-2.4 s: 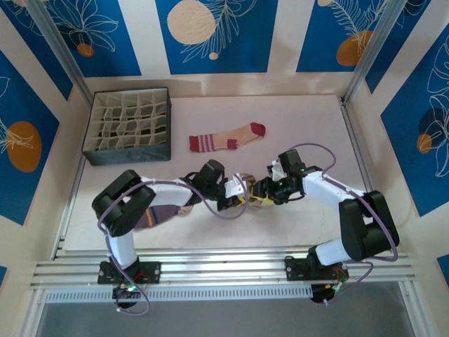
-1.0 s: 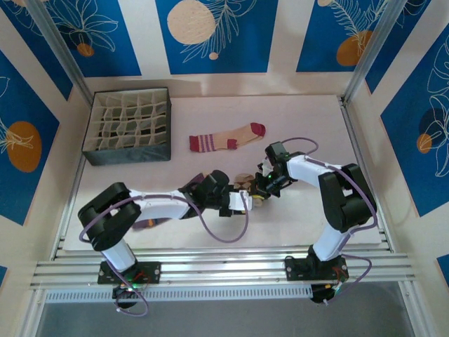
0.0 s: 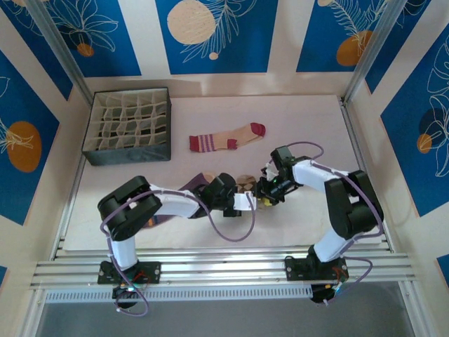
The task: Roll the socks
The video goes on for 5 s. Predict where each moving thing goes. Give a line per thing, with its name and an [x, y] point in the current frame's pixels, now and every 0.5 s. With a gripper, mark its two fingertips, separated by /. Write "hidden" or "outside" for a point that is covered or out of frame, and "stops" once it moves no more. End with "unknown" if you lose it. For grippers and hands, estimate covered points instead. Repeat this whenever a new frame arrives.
brown argyle sock: [249, 192] [249, 192] [248, 192] [246, 193] [245, 194] [246, 195] [246, 195] [245, 194] [240, 194] [235, 195] [234, 196]
robot's left gripper: [248, 202]/[248, 203] [248, 199]/[248, 199] [246, 196]/[247, 199] [244, 194]/[245, 203] [247, 197]/[247, 209] [246, 203]/[246, 203] [245, 204]/[245, 204] [243, 196]/[243, 196] [238, 192]/[241, 198] [236, 191]/[238, 203] [236, 196]/[237, 208]
robot's right gripper: [251, 200]/[259, 203] [254, 198]/[262, 201] [252, 198]/[253, 198] [251, 200]/[251, 200] [251, 200]/[251, 200] [251, 201]/[258, 204] [254, 196]/[264, 200] [247, 196]/[253, 198] [245, 194]/[246, 195] [241, 197]/[243, 197] [242, 197]/[243, 198]

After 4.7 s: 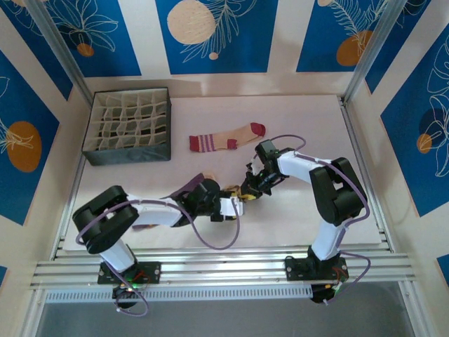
brown argyle sock: [234, 196] [234, 196] [234, 197] [234, 198] [234, 198] [233, 199] [231, 198] [228, 197] [233, 171] [226, 168] [219, 170]
robot's left gripper: [236, 198]/[237, 211] [237, 196]/[238, 202] [235, 195]/[236, 196] [233, 193]/[234, 194] [233, 195]/[233, 196] [233, 198]/[233, 198] [232, 198]/[233, 199] [226, 187]/[229, 190] [216, 153]/[218, 169] [222, 156]/[220, 175] [221, 165]/[217, 175]
robot's right gripper: [242, 197]/[243, 197] [242, 197]/[245, 198] [251, 188]/[260, 191] [243, 194]/[253, 185] [240, 207]/[243, 189] [239, 210]/[240, 192] [234, 206]/[235, 191] [234, 200]/[235, 197] [235, 174]/[238, 171] [228, 172]/[229, 170] [220, 176]/[220, 174]

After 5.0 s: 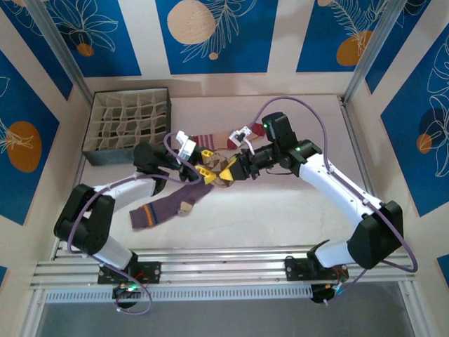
brown argyle sock: [219, 170] [206, 145] [162, 109] [154, 128] [156, 123] [158, 119] [159, 118] [160, 120] [163, 121] stops
robot's left gripper: [222, 164]/[217, 175] [203, 147]/[203, 148] [161, 110]/[162, 110] [148, 126]/[149, 126] [152, 118]/[153, 118] [154, 116]/[155, 116] [155, 117]/[156, 117] [153, 124]/[154, 124] [158, 125]/[167, 128] [140, 99]/[163, 106] [103, 120]/[128, 116]
robot's right gripper: [220, 176]/[220, 174] [221, 167]/[225, 159] [215, 137]/[227, 135] [166, 143]/[179, 140] [166, 142]/[178, 141] [165, 142]/[175, 141] [164, 142]/[173, 141] [166, 142]/[175, 141] [171, 149]/[180, 148] [177, 144]/[186, 143] [177, 179]/[187, 177]

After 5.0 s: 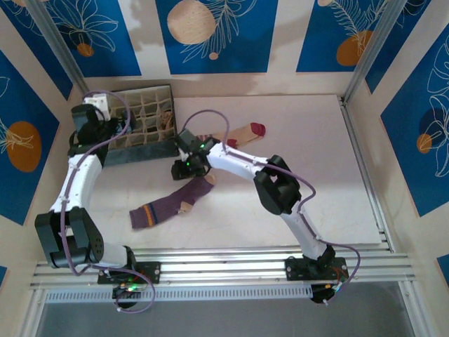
purple striped sock: [173, 202] [196, 199] [226, 183] [235, 178] [240, 186] [245, 191] [247, 193] [248, 193] [249, 194] [245, 194] [232, 189]
robot's left gripper: [103, 117]/[129, 114] [129, 149]/[146, 145] [160, 181]/[171, 180] [155, 187]/[166, 185] [162, 187]/[172, 186] [194, 194]/[202, 201] [215, 207]/[217, 222] [227, 210]/[227, 223] [228, 221]/[228, 221] [228, 230]/[228, 230] [232, 223]/[232, 223]
robot's right gripper: [177, 176]/[187, 174] [200, 190]/[209, 188] [233, 170]/[242, 168] [192, 195]/[203, 188] [209, 208]/[210, 208] [231, 219]/[231, 219] [236, 220]/[236, 220] [236, 223]/[236, 223] [239, 212]/[246, 212] [244, 201]/[247, 202] [244, 208]/[253, 208]

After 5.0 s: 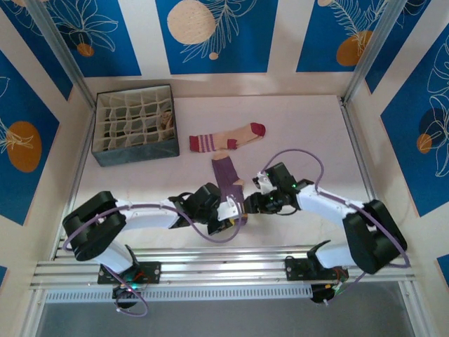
robot's left gripper: [232, 223]/[232, 223] [228, 216]/[228, 216] [228, 213]/[228, 213] [225, 208]/[225, 210] [227, 212]/[226, 220] [230, 214]/[230, 214] [231, 218]/[231, 218] [228, 215]/[228, 215] [226, 211]/[226, 211] [225, 209]/[225, 209] [222, 208]/[222, 208]
robot's right gripper: [244, 209]/[253, 209] [240, 210]/[249, 210] [236, 210]/[242, 210] [242, 210]/[242, 210] [242, 211]/[242, 211] [240, 209]/[248, 211] [243, 210]/[247, 211] [236, 211]/[242, 212] [233, 213]/[239, 213] [231, 215]/[238, 213] [231, 213]/[231, 213]

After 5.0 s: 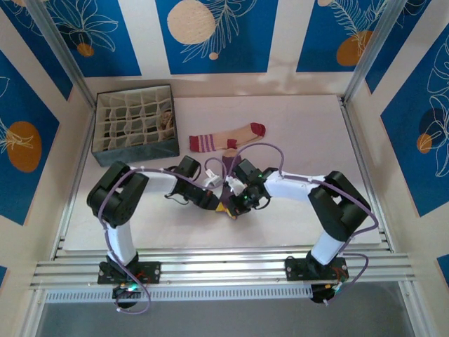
robot's left gripper: [221, 208]/[221, 208] [215, 204]/[217, 207] [220, 205]/[222, 209] [222, 202]/[224, 205] [223, 201]/[225, 203] [216, 203]/[218, 207] [223, 206]/[223, 214] [227, 207]/[226, 216] [231, 208]/[231, 208] [234, 215]/[234, 215] [236, 215]/[236, 215]
robot's right gripper: [231, 213]/[231, 213] [230, 216]/[230, 216] [230, 219]/[230, 219] [229, 215]/[237, 214] [234, 210]/[243, 210] [237, 210]/[238, 210] [237, 210]/[238, 210] [237, 210]/[238, 210] [238, 212]/[243, 211] [244, 203]/[252, 203] [240, 209]/[247, 210]

